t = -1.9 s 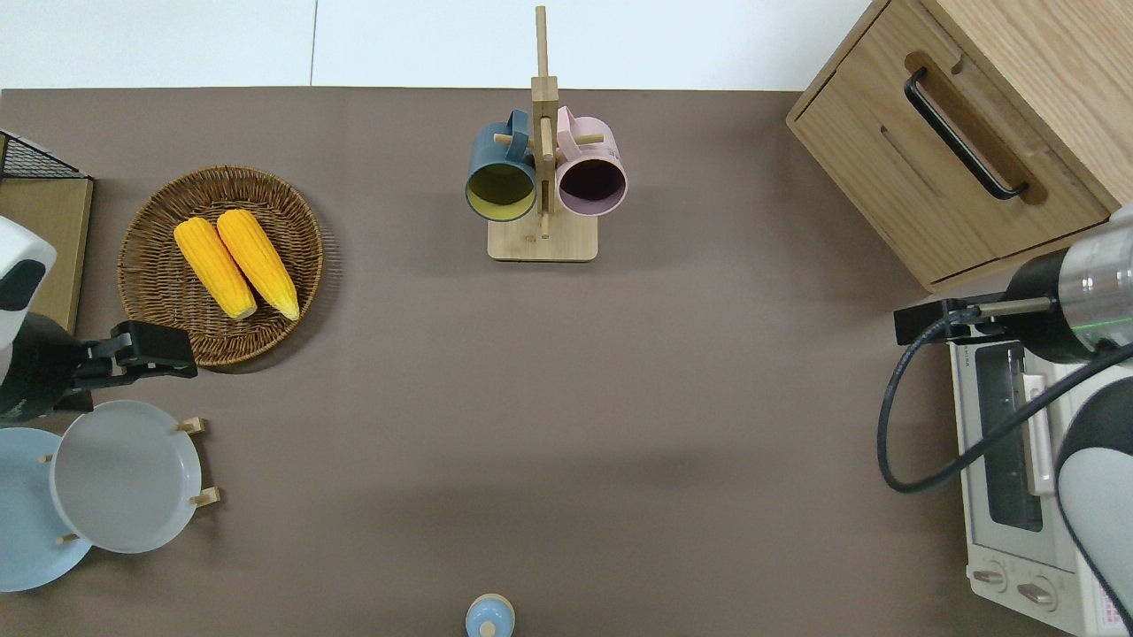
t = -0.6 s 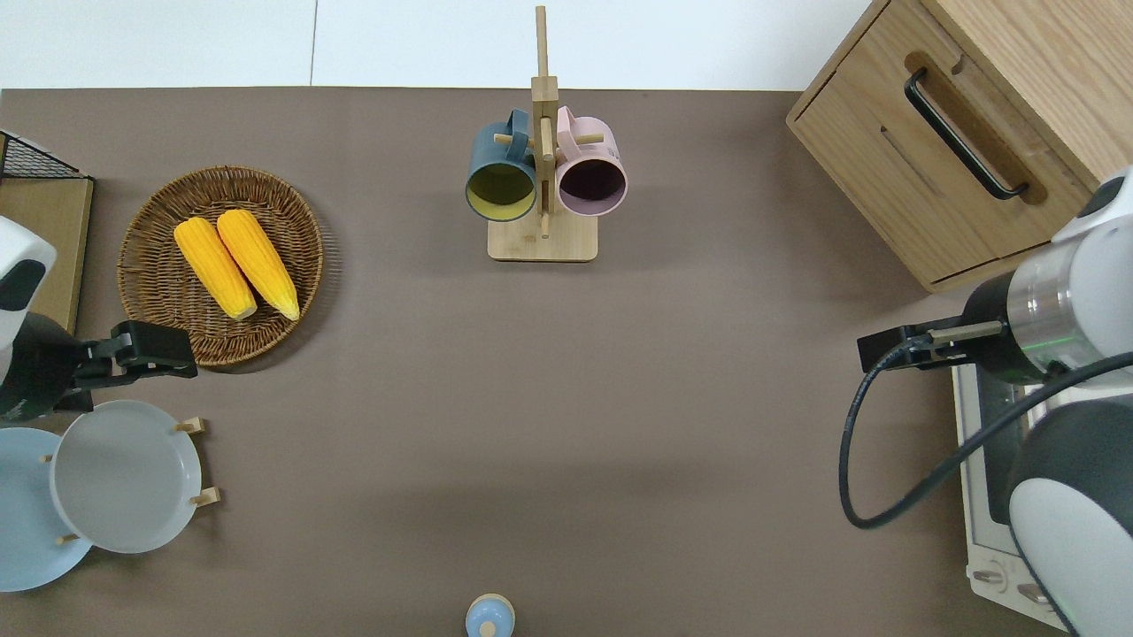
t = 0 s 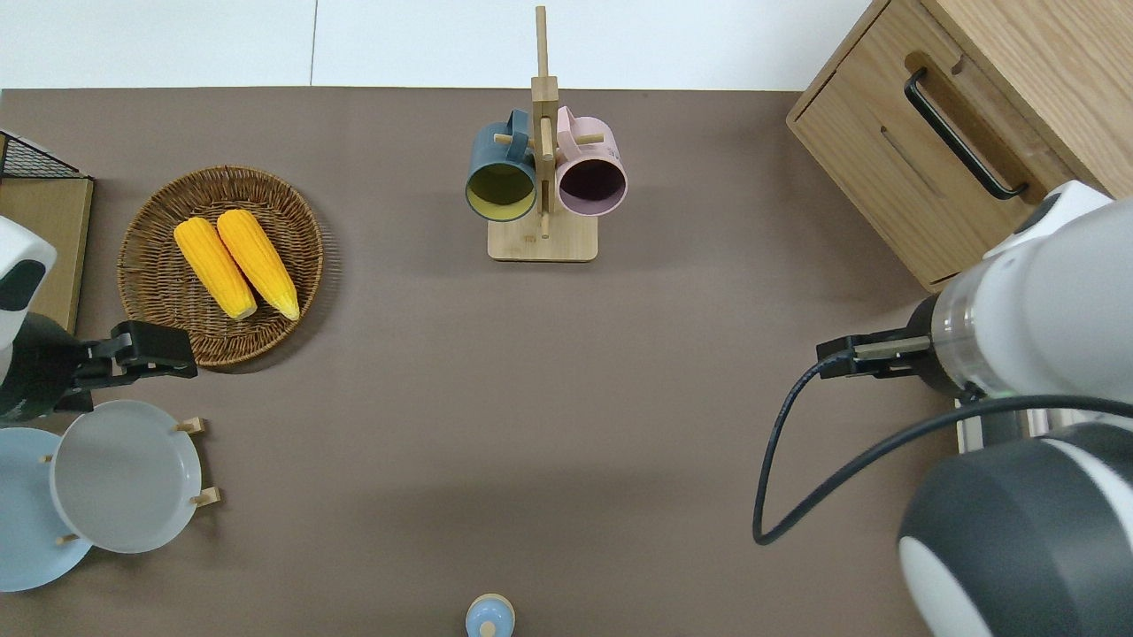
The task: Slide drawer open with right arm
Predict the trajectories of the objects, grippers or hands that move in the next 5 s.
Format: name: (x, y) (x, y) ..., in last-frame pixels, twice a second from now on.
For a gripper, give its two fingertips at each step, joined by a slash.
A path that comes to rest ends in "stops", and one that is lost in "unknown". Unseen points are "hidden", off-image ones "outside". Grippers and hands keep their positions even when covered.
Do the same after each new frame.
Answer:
right gripper: (818, 349)/(821, 372) (953, 349)/(956, 370) (958, 329)/(964, 350) (890, 294)/(899, 311) (875, 262)/(881, 274) (869, 234)/(874, 245) (875, 215)/(880, 225) (927, 162)/(932, 171) (956, 138)/(961, 146) (969, 130)/(975, 139) (958, 138)/(963, 147)

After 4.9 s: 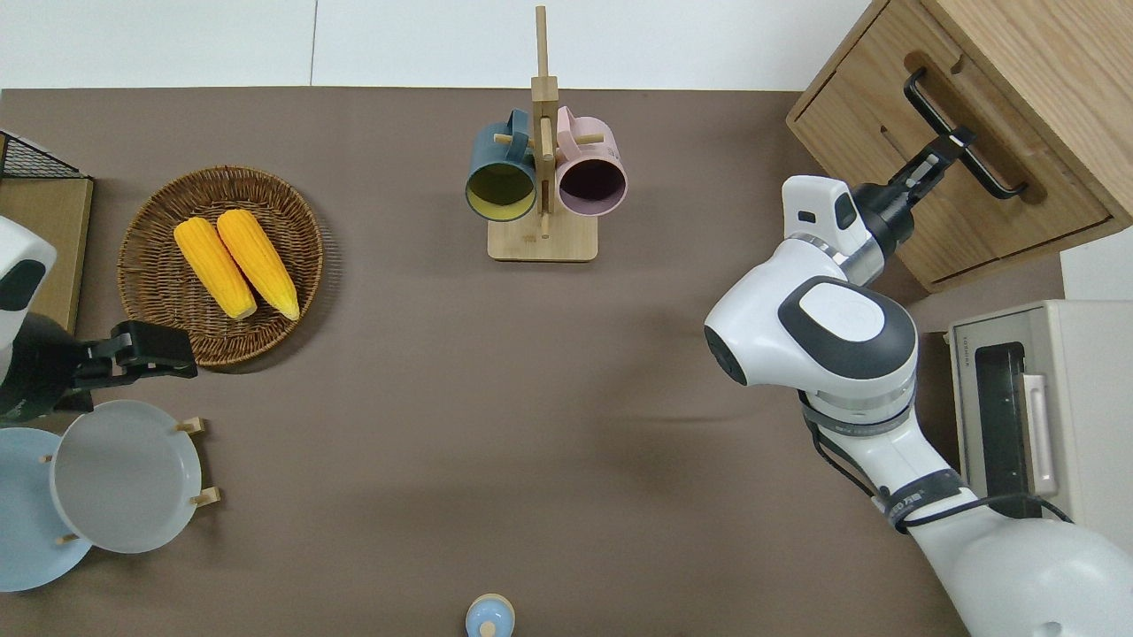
wooden drawer with black handle: (1052, 76) (1034, 88) (999, 114) (953, 149) (920, 175) (890, 200) stops
small green packet: hidden hidden (973, 161) (922, 199) (887, 229) (855, 258) stops
right gripper: (963, 134)/(968, 143) (943, 148)/(948, 157) (903, 177)/(908, 186) (849, 218)/(854, 227) (810, 252)/(816, 261) (777, 285)/(782, 294) (770, 292)/(775, 303) (767, 291)/(774, 303) (740, 314)/(748, 327) (731, 325)/(739, 339) (767, 337)/(773, 356)

